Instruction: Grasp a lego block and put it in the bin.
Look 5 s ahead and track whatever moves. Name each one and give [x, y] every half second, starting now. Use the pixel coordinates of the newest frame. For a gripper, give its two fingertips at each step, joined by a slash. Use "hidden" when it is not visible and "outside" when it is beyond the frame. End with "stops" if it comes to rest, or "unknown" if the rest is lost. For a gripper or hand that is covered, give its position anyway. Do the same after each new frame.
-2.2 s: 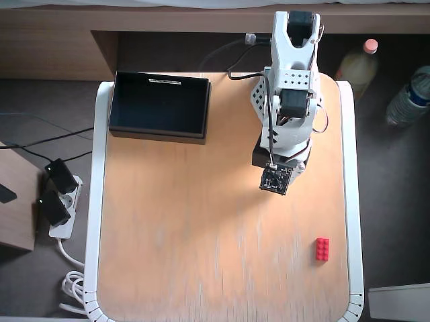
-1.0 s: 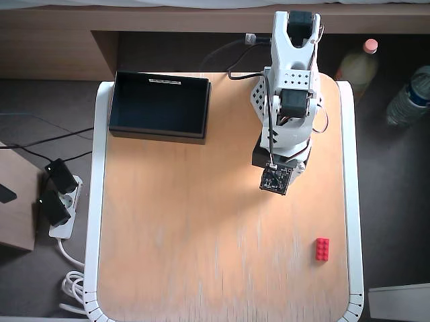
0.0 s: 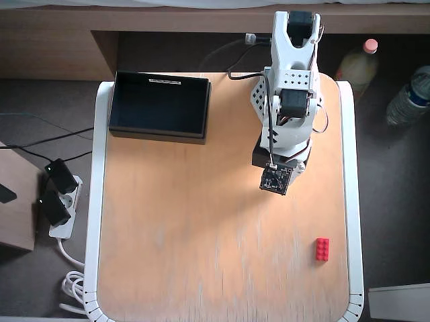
gripper: [285, 241]/[285, 240] [285, 241]/[285, 240] [278, 243]/[278, 243] [273, 258]/[273, 258] [274, 289]/[274, 287] [304, 312]/[294, 303] outside/[313, 313] outside outside outside outside

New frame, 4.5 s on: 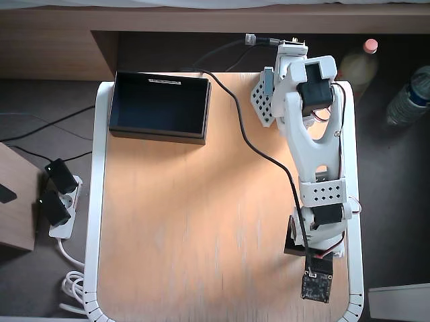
gripper: outside outside outside outside outside/[249, 321] [143, 261]/[144, 258] [69, 167]/[72, 166] [59, 109]/[64, 110] [54, 92]/[59, 93] [48, 95]/[53, 97] [46, 98]/[55, 101]

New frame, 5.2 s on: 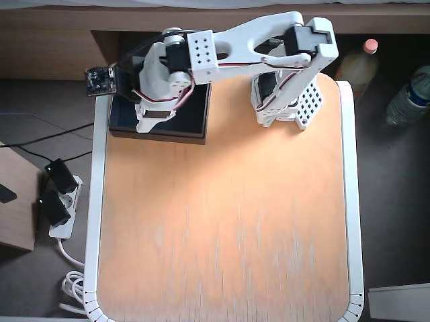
gripper: [46, 110]/[54, 111] [90, 149]/[90, 149] [203, 192]/[203, 192] [286, 209]/[285, 209] [283, 234]/[283, 234] [280, 242]/[280, 242] stops

